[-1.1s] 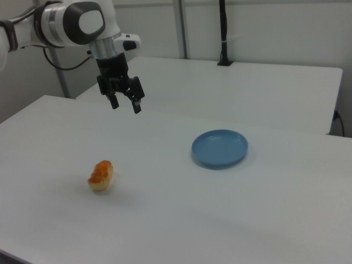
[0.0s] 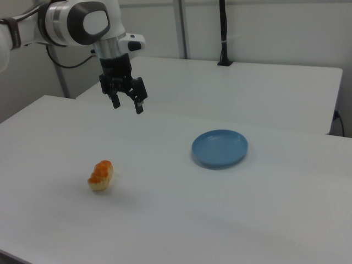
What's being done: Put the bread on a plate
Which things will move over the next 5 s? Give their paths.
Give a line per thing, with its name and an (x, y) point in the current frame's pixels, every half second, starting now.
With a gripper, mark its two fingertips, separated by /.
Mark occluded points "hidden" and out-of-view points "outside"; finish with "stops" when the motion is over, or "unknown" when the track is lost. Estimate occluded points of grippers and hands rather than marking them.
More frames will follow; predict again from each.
orange-topped bread roll: (101, 175) (101, 175) (101, 175) (101, 175) (101, 175) (101, 174) (127, 144) (152, 121) (175, 125) (197, 129) (216, 134)
gripper: (140, 113)/(119, 108) (116, 129)/(94, 126) (105, 151)/(82, 151) (112, 169)/(89, 169) (112, 175)/(91, 175) (106, 178)/(98, 178) (115, 141)/(109, 141) (161, 124)/(155, 124) (195, 128)/(192, 128) (210, 132)/(207, 131) (219, 139)/(215, 137)

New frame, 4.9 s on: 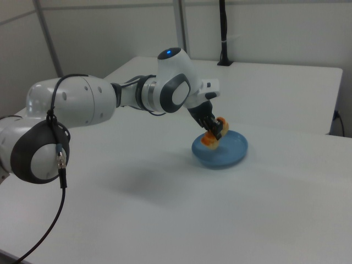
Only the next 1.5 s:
orange-topped bread roll: (215, 133) (220, 138) (225, 143) (229, 146)
gripper: (219, 138)/(215, 137) (223, 139)/(208, 131) (217, 128)/(201, 120) (169, 121)/(151, 115)

